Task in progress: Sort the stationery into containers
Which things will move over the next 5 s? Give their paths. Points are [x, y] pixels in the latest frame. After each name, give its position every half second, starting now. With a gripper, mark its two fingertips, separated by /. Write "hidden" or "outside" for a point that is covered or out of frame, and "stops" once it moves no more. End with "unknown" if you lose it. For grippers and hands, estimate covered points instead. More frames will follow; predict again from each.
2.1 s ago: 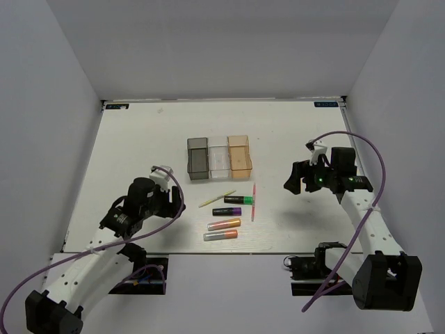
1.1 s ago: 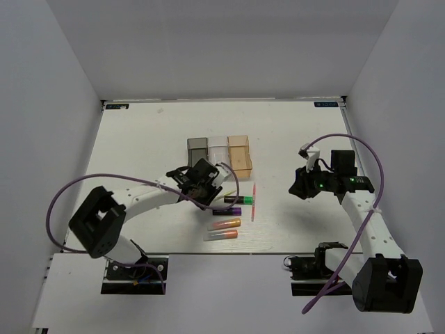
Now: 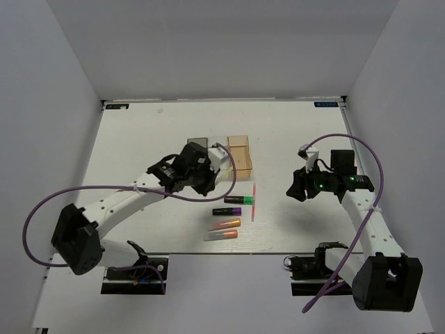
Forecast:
thin yellow pen: [216, 181] hidden [201, 160] stops
thin pink pen: [254, 202] [254, 202] [254, 202] [254, 202] [254, 202] [258, 202] [261, 199] [236, 174] [206, 148] [194, 146] [198, 159]
robot's left gripper: [213, 187]/[213, 187] [196, 154]/[196, 154] [190, 154]/[202, 155] [202, 180]/[217, 188] [191, 224]/[205, 236] [189, 223]/[203, 235] [188, 222]/[203, 234] [186, 220]/[200, 231] [183, 221]/[197, 230] [182, 221]/[198, 231] [192, 223]/[204, 232]
robot's right gripper: [287, 193]/[295, 186] [287, 192]/[295, 187] [284, 194]/[293, 187] [263, 195]/[270, 192] [254, 191]/[260, 190] [253, 190]/[256, 189] [260, 196]/[260, 196] [231, 158]/[231, 158] [195, 137]/[195, 137] [190, 133]/[194, 132] [200, 134]/[206, 133]

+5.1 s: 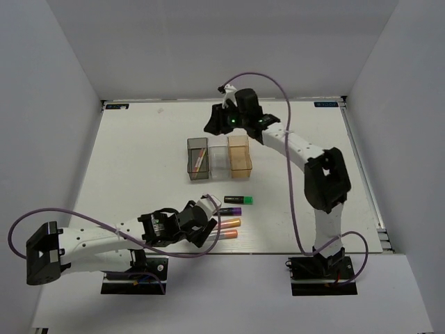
grey highlighter with orange cap: [220, 235] [220, 235] [221, 234] [222, 230] [224, 227] [218, 170] [227, 145] [220, 160] stops
pink highlighter with amber cap: [224, 224] [224, 224] [224, 223] [224, 222] [222, 221] [222, 221] [222, 221] [222, 221] [222, 221] [222, 221] [219, 213]
robot's left gripper: [195, 223]/[207, 234] [210, 230]/[219, 243] [211, 230]/[219, 241] [218, 231]/[221, 236] [217, 225]/[220, 229] [215, 167]/[220, 169] [222, 150]/[227, 151] [218, 149]/[222, 149] [173, 192]/[188, 194] [163, 206]/[178, 209] [162, 207]/[177, 210]
robot's right gripper: [205, 129]/[212, 127] [255, 177]/[255, 177] [259, 186]/[260, 184] [259, 188]/[262, 182] [262, 197]/[262, 191] [263, 198]/[264, 192] [264, 197]/[266, 189] [256, 202]/[256, 192] [238, 218]/[235, 212] [234, 222]/[230, 215] [230, 219]/[228, 215]

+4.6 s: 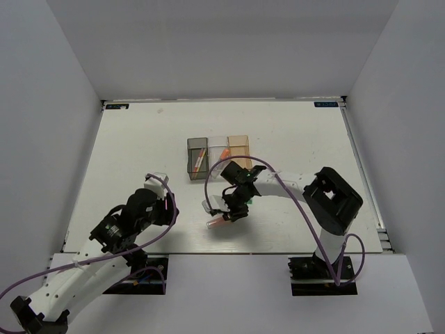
pink highlighter with amber cap: [222, 221] [217, 210] [214, 204] hidden hidden hidden [220, 153] stops
robot's left gripper: [163, 208]/[178, 210] [162, 207]/[177, 210] [164, 208]/[178, 211] [165, 208]/[180, 212] [166, 209]/[180, 212] [167, 209]/[181, 213] [184, 213]/[185, 213] [192, 209]/[204, 216] [186, 211]/[197, 219] stops
robot's right gripper: [232, 221]/[228, 213] [234, 223]/[232, 219] [228, 180]/[227, 174] [233, 155]/[231, 151] [229, 151]/[226, 147] [230, 152]/[225, 146] [235, 140]/[235, 140] [264, 219]/[264, 206] [251, 208]/[251, 195] [248, 202]/[248, 190] [247, 199]/[247, 194]

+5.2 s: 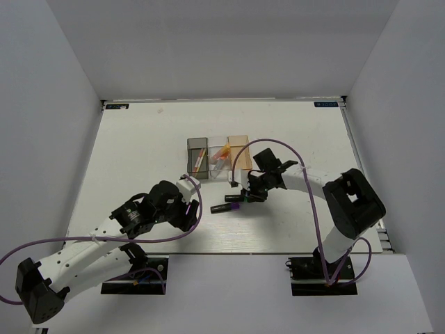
black highlighter with green cap: [239, 198] [241, 194] [244, 158] hidden hidden [245, 164] stops
black highlighter with purple cap: [225, 208] [225, 209] [225, 209] [225, 209] [225, 209] [225, 209] [225, 209] [225, 209] [224, 206] [224, 204] [247, 142]
robot's left gripper: [185, 212]/[197, 221] [185, 212]/[197, 220] [185, 212]/[196, 221] [184, 213]/[195, 221] [184, 213]/[196, 222] [190, 216]/[199, 224] [213, 201]/[220, 212] [225, 198]/[230, 210] [223, 200]/[227, 211] [224, 205]/[226, 210] [245, 142]/[251, 144]
robot's right gripper: [248, 200]/[248, 195] [253, 198]/[252, 192] [251, 160]/[255, 156] [248, 155]/[252, 152] [244, 156]/[248, 154] [243, 160]/[249, 156] [261, 183]/[268, 174] [269, 197]/[275, 187] [271, 195]/[277, 186] [274, 193]/[281, 184] [283, 185]/[283, 185]

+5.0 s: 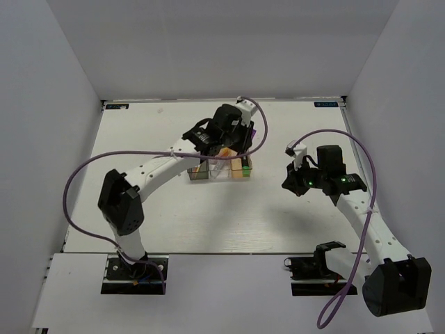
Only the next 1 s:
black highlighter with purple cap: [247, 142] [241, 147] [234, 156]
robot's left gripper: [245, 141]/[251, 144] [239, 143]/[245, 144] [242, 140]/[242, 140]

